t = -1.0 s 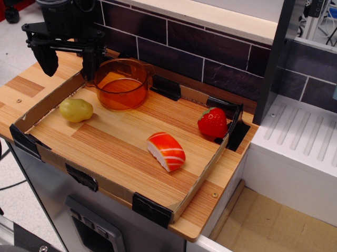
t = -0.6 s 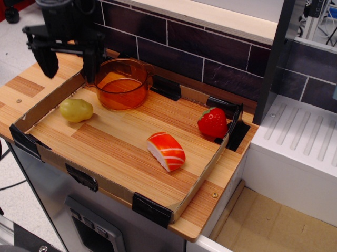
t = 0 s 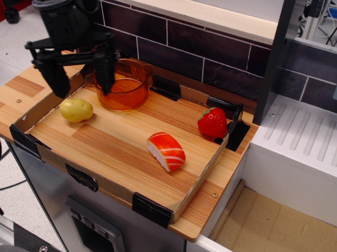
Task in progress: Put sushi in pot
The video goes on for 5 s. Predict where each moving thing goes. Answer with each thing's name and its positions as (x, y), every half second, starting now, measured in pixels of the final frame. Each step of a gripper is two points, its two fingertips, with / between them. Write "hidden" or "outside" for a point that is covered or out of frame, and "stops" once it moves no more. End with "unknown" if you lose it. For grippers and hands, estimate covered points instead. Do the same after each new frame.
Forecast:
salmon sushi piece: (166, 151) (166, 151) (166, 151) (167, 151) (171, 150) (160, 127) (136, 74) (119, 59) (115, 60) (120, 79) (125, 90)
black robot gripper: (62, 98)/(106, 94) (101, 128)/(149, 118) (148, 151)/(189, 133) (161, 166)/(198, 150) (168, 174)/(196, 163) (156, 152)/(184, 141) (134, 99)/(159, 88) (118, 83)/(141, 70) (114, 82)/(136, 70) (113, 89)/(140, 75) (109, 86)/(141, 72)

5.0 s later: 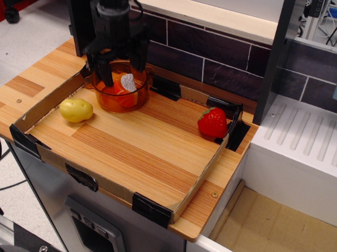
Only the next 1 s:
black robot gripper: (109, 86)/(141, 72) (107, 76)/(143, 59) (117, 87)/(157, 71)

